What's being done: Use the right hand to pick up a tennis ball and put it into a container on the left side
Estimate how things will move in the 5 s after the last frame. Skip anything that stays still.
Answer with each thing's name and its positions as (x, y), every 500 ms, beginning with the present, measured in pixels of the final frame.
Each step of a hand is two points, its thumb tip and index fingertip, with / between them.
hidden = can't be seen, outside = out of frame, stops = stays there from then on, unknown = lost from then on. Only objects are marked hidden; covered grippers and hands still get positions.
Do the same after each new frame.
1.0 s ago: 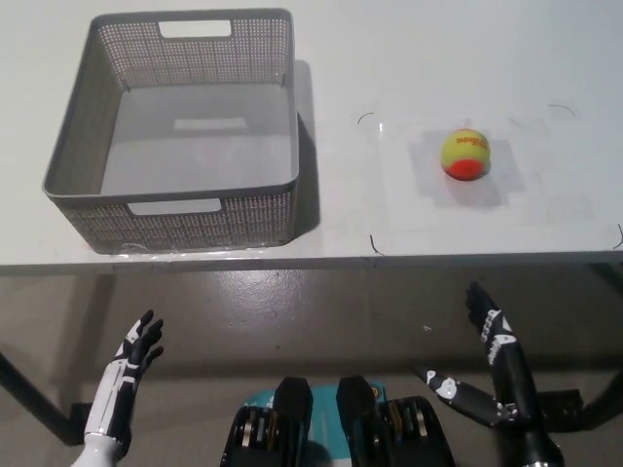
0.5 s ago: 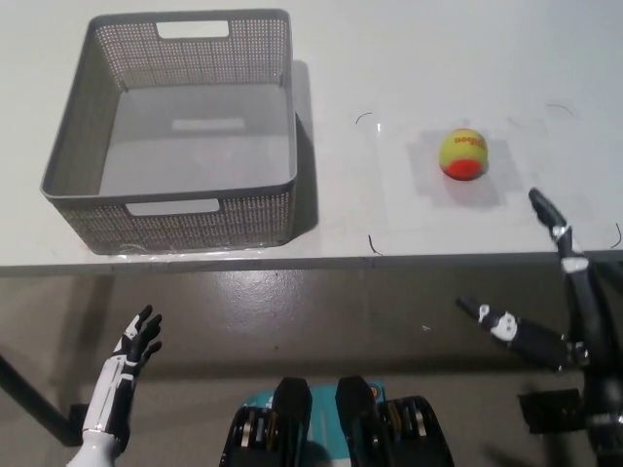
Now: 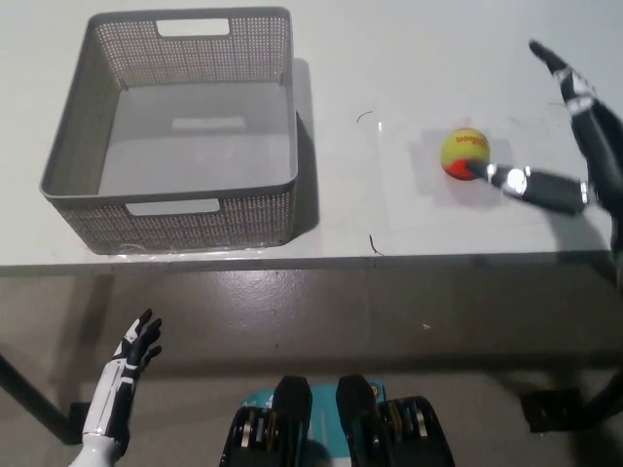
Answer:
yellow and orange tennis ball: (466, 154) (466, 154) (466, 154) (466, 154) (466, 154) (467, 152) (476, 145) (472, 98) hidden hidden (193, 8)
right robot hand: (467, 164)/(531, 43) (442, 70)/(508, 0) (439, 82)/(486, 24) (419, 131)/(459, 84) (418, 165)/(457, 120) (428, 174)/(465, 125) (455, 156)/(480, 119) (449, 103)/(486, 75) outside outside (164, 15)/(194, 2)

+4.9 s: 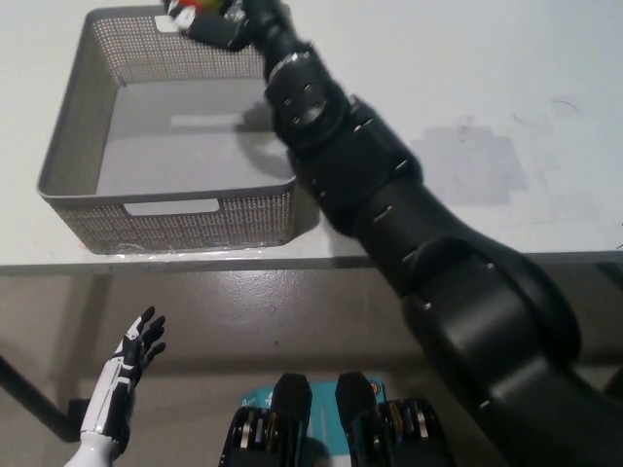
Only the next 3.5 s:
yellow and orange tennis ball: (197, 0) (179, 42) (147, 159) (126, 162) (113, 163) stops
right robot hand: (166, 3)/(200, 0) (152, 62)/(171, 10) (145, 92)/(182, 12) (191, 35)/(242, 4) (275, 45)/(336, 8) (403, 193)/(468, 106) (438, 331)/(495, 255) (436, 369)/(486, 297)

